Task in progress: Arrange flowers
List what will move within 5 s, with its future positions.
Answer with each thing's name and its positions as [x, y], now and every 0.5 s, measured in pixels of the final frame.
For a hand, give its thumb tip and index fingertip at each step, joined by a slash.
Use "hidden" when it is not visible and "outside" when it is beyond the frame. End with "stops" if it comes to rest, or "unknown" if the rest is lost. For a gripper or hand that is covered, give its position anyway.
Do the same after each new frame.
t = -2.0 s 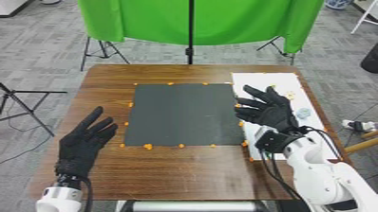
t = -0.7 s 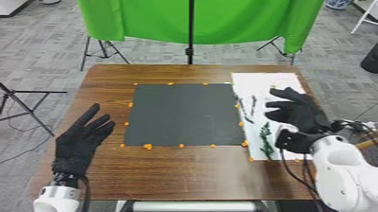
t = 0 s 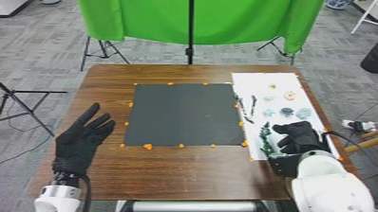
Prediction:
dark green leafy sprig: [266, 141] [266, 141] hidden hidden hidden hidden hidden [156, 132] stops
left hand: [77, 126]/[97, 105] [76, 126]/[97, 105] [74, 127]/[94, 106] [71, 126]/[92, 105] [71, 120]/[93, 100] [71, 115]/[94, 94] [80, 108]/[103, 89] [84, 103]/[108, 84] [76, 108]/[98, 86] [71, 119]/[92, 97] [66, 130]/[87, 108]
right hand: [273, 127]/[278, 144] [260, 139]/[269, 135] [256, 142]/[265, 130] [249, 139]/[256, 127] [210, 132]/[214, 120] [171, 126]/[173, 113] [148, 124]/[152, 110] [149, 127]/[155, 115] [158, 124]/[168, 112] [222, 113]/[235, 105] [286, 103]/[303, 98]

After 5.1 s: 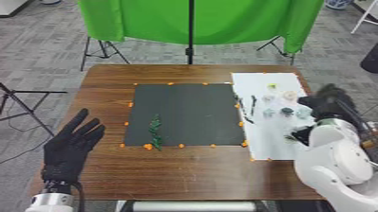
thin branching sprig with olive buds: [306, 139] [306, 139] [306, 137] [307, 131] [229, 118] [202, 124] [181, 128] stops
left hand: [65, 132]/[86, 111] [65, 132]/[86, 111] [65, 132]/[86, 111] [65, 132]/[86, 111] [63, 131]/[84, 110] [65, 129]/[86, 108] [67, 127]/[89, 106] [69, 126]/[91, 105] [70, 127]/[93, 106] [68, 130]/[90, 110] [70, 130]/[91, 110]
right hand: [299, 101]/[317, 97] [303, 126]/[318, 120] [306, 138]/[318, 130] [307, 131]/[317, 121] [229, 114]/[234, 102] [201, 119]/[205, 108] [178, 124]/[180, 112] [173, 124]/[177, 112] [177, 118]/[185, 105] [211, 84]/[229, 71] [220, 90]/[233, 78]

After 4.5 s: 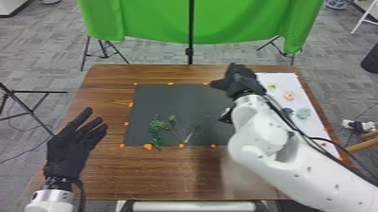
dark forked twig: hidden hidden hidden [246, 108] [254, 110] [240, 107] [217, 124] [212, 131] [211, 133] stops
right hand: [211, 84]/[229, 71] [220, 90]/[233, 78] [229, 96]/[237, 86] [238, 102]/[242, 94] [247, 105]/[253, 96] [237, 103]/[245, 91] [213, 118]/[222, 108] [209, 121]/[220, 113] [210, 120]/[223, 112] [207, 125]/[222, 118] [205, 130]/[221, 124]

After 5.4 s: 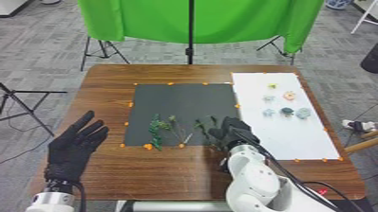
small light blue flower: [269, 112] hidden hidden hidden [268, 111] hidden hidden hidden hidden [151, 136] [151, 136]
left hand: [70, 133]/[92, 112] [70, 132]/[92, 111] [64, 128]/[86, 108] [64, 129]/[86, 109] [64, 130]/[86, 110] [64, 124]/[87, 104] [67, 114]/[90, 95] [69, 113]/[91, 93] [67, 118]/[89, 98] [62, 130]/[83, 109] [62, 134]/[83, 113]
right hand: [210, 131]/[224, 124] [237, 111]/[253, 105] [267, 112]/[279, 101] [265, 114]/[273, 103] [263, 117]/[268, 105] [210, 120]/[212, 108] [143, 127]/[139, 115] [134, 133]/[130, 119] [153, 123]/[153, 110] [193, 89]/[200, 81] [269, 89]/[282, 81]

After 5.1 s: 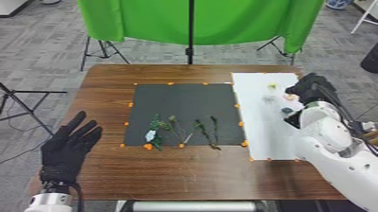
dark teal flower: [287, 111] [287, 111] hidden hidden hidden hidden hidden [152, 110] stops
left hand: [63, 134]/[83, 113] [64, 135]/[85, 114] [64, 130]/[86, 110] [64, 126]/[86, 105] [64, 121]/[87, 101] [65, 110]/[89, 90] [65, 113]/[88, 93] [64, 125]/[86, 105] [62, 133]/[83, 112] [58, 133]/[78, 113] [56, 132]/[77, 112]
right hand: [286, 91]/[301, 82] [281, 115]/[293, 106] [237, 108]/[245, 98] [194, 101]/[196, 90] [150, 93]/[148, 81] [153, 103]/[151, 91] [155, 99]/[156, 87] [155, 87]/[162, 74] [208, 81]/[219, 70] [271, 94]/[286, 85] [287, 104]/[301, 95]

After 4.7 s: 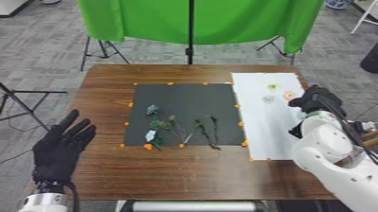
left hand: [55, 132]/[76, 112] [57, 132]/[77, 112] [58, 132]/[79, 111] [60, 132]/[80, 111] [63, 131]/[84, 109] [67, 126]/[88, 105] [69, 122]/[90, 101] [68, 125]/[89, 105] [67, 129]/[87, 108] [67, 132]/[87, 111] [67, 133]/[87, 112]
right hand: [289, 104]/[305, 94] [285, 104]/[298, 95] [281, 105]/[291, 95] [261, 104]/[267, 95] [184, 102]/[186, 91] [162, 110]/[165, 99] [163, 112]/[167, 101] [186, 98]/[192, 88] [208, 85]/[217, 76] [250, 89]/[262, 79] [261, 100]/[270, 90]

